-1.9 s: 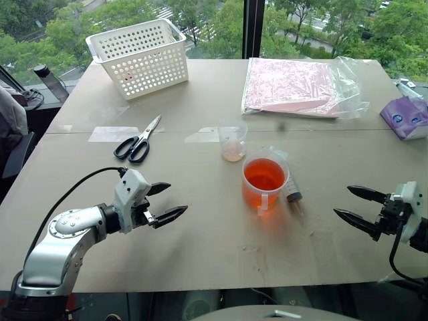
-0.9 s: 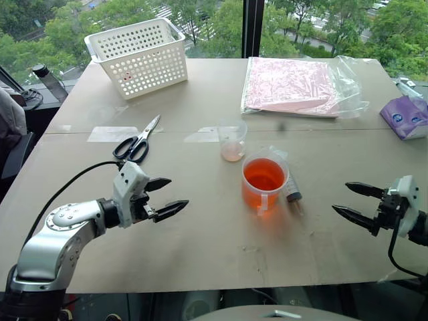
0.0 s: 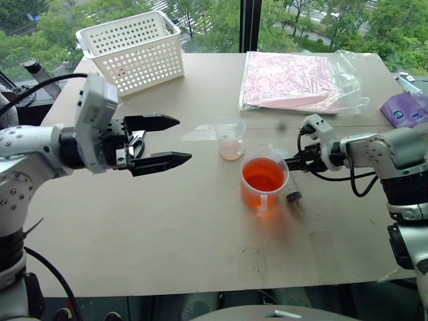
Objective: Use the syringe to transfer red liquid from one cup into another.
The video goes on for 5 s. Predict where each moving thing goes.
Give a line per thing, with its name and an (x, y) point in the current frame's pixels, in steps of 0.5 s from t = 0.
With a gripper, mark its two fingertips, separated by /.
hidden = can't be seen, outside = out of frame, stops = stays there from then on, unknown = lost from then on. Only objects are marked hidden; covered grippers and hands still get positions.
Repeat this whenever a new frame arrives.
large clear plastic syringe: (287, 179) (287, 175) (295, 159) (295, 123) (284, 100) (273, 114) (264, 132) (266, 130) stops
left gripper: (180, 122)/(192, 156) (174, 118)/(183, 154) (174, 116)/(181, 153) (185, 92)/(193, 128) (228, 40)/(237, 72) (250, 43)/(257, 75) (265, 62)/(268, 95) (260, 71)/(263, 96) (255, 79)/(258, 97) (266, 80)/(267, 97) (273, 86)/(272, 91)
right gripper: (282, 159)/(274, 167) (285, 156)/(275, 165) (289, 145)/(278, 152) (289, 103)/(276, 110) (292, 74)/(270, 77) (281, 89)/(258, 97) (270, 110)/(247, 122) (272, 108)/(249, 120) stops

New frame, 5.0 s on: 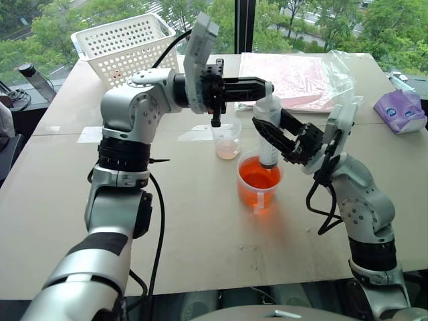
large clear plastic syringe: (268, 128) (268, 131) (264, 131) (263, 125) (272, 108) (267, 78) (248, 49) (226, 44) (215, 49) (211, 49) (212, 52)
left gripper: (273, 86)/(272, 91) (275, 86)/(274, 91) (268, 77)/(269, 92) (261, 69)/(263, 91) (254, 66)/(257, 87) (222, 48)/(230, 64) (200, 32)/(211, 45) (195, 21)/(208, 32) (201, 1)/(216, 7) (204, 0)/(218, 0) (206, 0)/(217, 0)
right gripper: (274, 107)/(252, 118) (276, 113)/(253, 124) (271, 114)/(249, 125) (270, 109)/(247, 120) (280, 92)/(256, 99) (274, 60)/(250, 68) (253, 32)/(231, 35) (231, 27)/(209, 30) (218, 31)/(198, 37) (214, 31)/(194, 36) (214, 33)/(193, 40)

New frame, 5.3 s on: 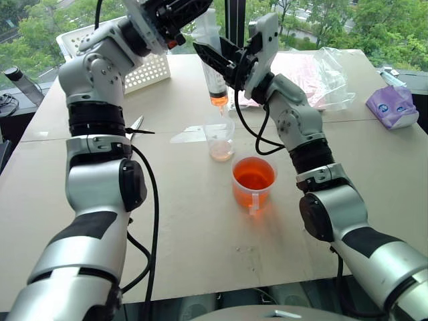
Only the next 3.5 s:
large clear plastic syringe: (212, 54) (212, 58) (211, 62) (213, 56) (224, 40) (260, 65) (312, 140) (324, 185)
left gripper: (207, 0)/(216, 0) (210, 1)/(218, 3) (212, 3)/(219, 8) (209, 10)/(223, 17) (186, 10)/(208, 16) (163, 35)/(181, 41) (171, 114)/(188, 131) (173, 157)/(191, 177)
right gripper: (214, 35)/(193, 43) (214, 36)/(193, 43) (213, 37)/(192, 44) (217, 31)/(196, 37) (230, 15)/(208, 19) (264, 41)/(244, 47) (310, 117)/(293, 127) (320, 152)/(299, 165)

